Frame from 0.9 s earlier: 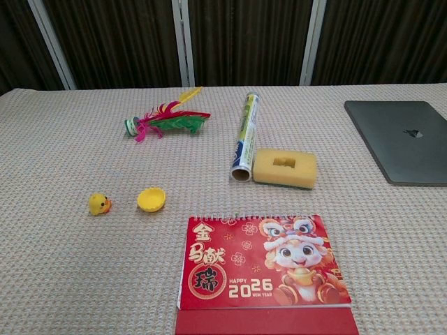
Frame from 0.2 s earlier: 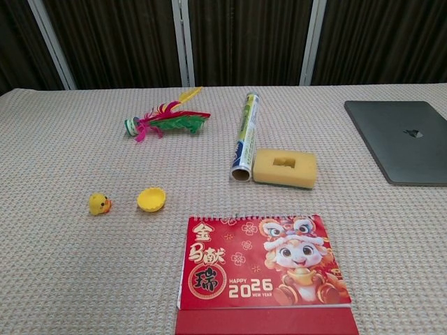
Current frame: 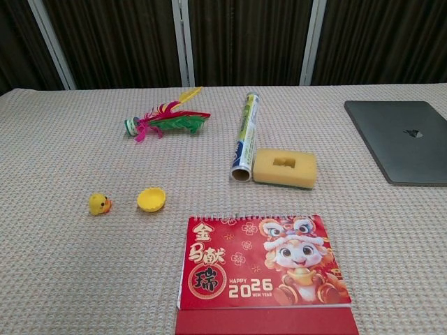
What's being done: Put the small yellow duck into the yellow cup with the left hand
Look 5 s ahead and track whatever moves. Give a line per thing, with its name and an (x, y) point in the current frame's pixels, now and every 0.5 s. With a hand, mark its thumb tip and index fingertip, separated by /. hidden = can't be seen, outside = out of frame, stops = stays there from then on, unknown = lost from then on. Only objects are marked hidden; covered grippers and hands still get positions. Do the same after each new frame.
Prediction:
left hand: outside (0, 192)/(34, 149) (40, 207)/(68, 165) (71, 216)/(89, 181) (75, 223)/(87, 196) (81, 217)/(91, 194) (86, 212)/(93, 197) (84, 214)/(90, 201) (89, 214)/(96, 200) (93, 214)/(99, 201) (90, 211)/(94, 198)

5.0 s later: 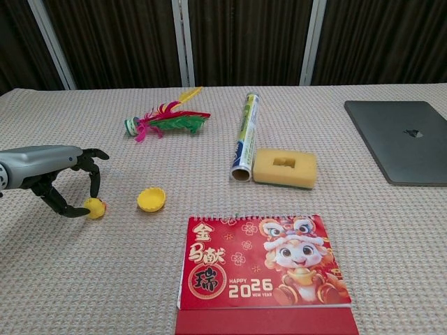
small yellow duck: (94, 208) (91, 184) (118, 168) (136, 172) (146, 184) (147, 194) (142, 198) (146, 195) (150, 196) stops
left hand: (90, 211)/(94, 198) (86, 188)/(90, 174) (114, 172)/(116, 159) (132, 175)/(134, 161) (142, 187)/(144, 173) (143, 197)/(146, 183) (138, 201)/(140, 187) (142, 198)/(145, 184) (142, 196)/(148, 181) (138, 203)/(154, 169) outside

